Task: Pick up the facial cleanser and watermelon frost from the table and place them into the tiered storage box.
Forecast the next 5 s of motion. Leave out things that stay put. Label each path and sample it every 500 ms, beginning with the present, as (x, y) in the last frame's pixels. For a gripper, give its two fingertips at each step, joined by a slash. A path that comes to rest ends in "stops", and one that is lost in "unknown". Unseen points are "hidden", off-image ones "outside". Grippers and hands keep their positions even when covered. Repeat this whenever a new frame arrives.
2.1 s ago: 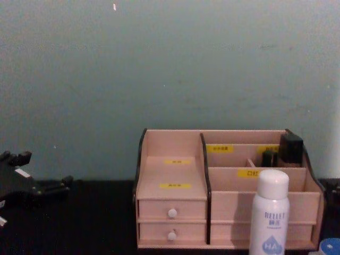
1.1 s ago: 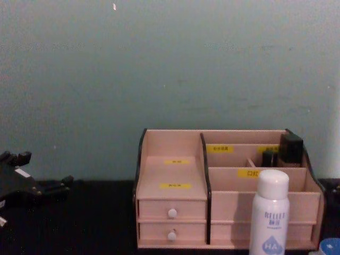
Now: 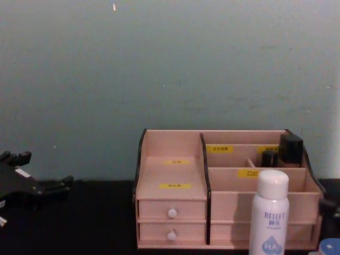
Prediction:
white spray bottle: (270, 227) (270, 227) (270, 227) (270, 227) (271, 227) (271, 226) (272, 201) (272, 170) (272, 140) (260, 114) (249, 113)
robot's right gripper: (326, 204)/outside (281, 222)/(313, 193) (262, 226)/(293, 199) (254, 229)/(285, 204) (254, 228)/(285, 203) (257, 224)/(281, 206) (260, 222)/(278, 208) (260, 205)/(279, 192) (261, 138)/(281, 130) (249, 105)/(270, 99) (237, 108)/(258, 102)

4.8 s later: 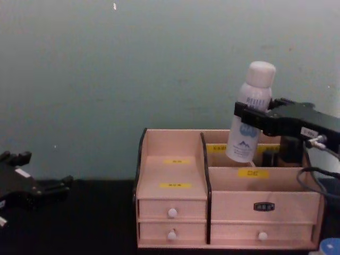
white spray bottle: (251, 112) (245, 114) (245, 120) (243, 129) (241, 139) (242, 139) (234, 148) (233, 150) stops
robot's right gripper: (240, 108)/(261, 101) (235, 110)/(256, 103) (236, 116)/(256, 110) (231, 128)/(251, 122) (230, 137)/(250, 131) (231, 137)/(250, 130) (225, 139)/(257, 128) (225, 134)/(258, 123) (253, 130)/(285, 117) (312, 171)/outside (334, 229)/outside

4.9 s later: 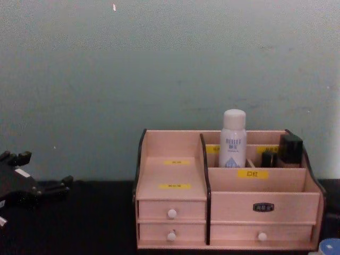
frosted cream jar with blue lid: (330, 254) (330, 254) (330, 254) (330, 254) (330, 254) (330, 254) (330, 254) (330, 254) (330, 254) (318, 245) (293, 222)
robot's right gripper: (331, 221)/outside (336, 249)/outside outside outside outside outside outside outside outside outside (291, 216)/(308, 200)

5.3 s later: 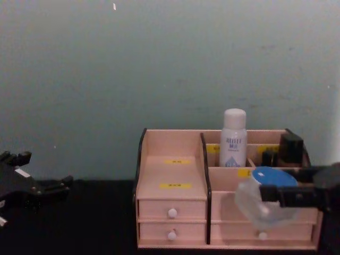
frosted cream jar with blue lid: (268, 198) (233, 170) (208, 160) (187, 153) (180, 157) (179, 161) (179, 163) stops
robot's right gripper: (265, 192)/(282, 176) (228, 163)/(246, 151) (198, 151)/(216, 140) (179, 144)/(199, 136) (170, 150)/(191, 143) (171, 153)/(192, 147) (171, 155)/(192, 149) (171, 155)/(192, 149) (167, 156)/(197, 148) (171, 143)/(201, 134) (227, 159)/(254, 146)

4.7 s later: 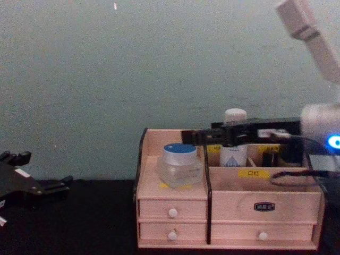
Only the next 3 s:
robot's right gripper: (183, 137)/(213, 128) (274, 173)/(303, 161) outside outside outside stops

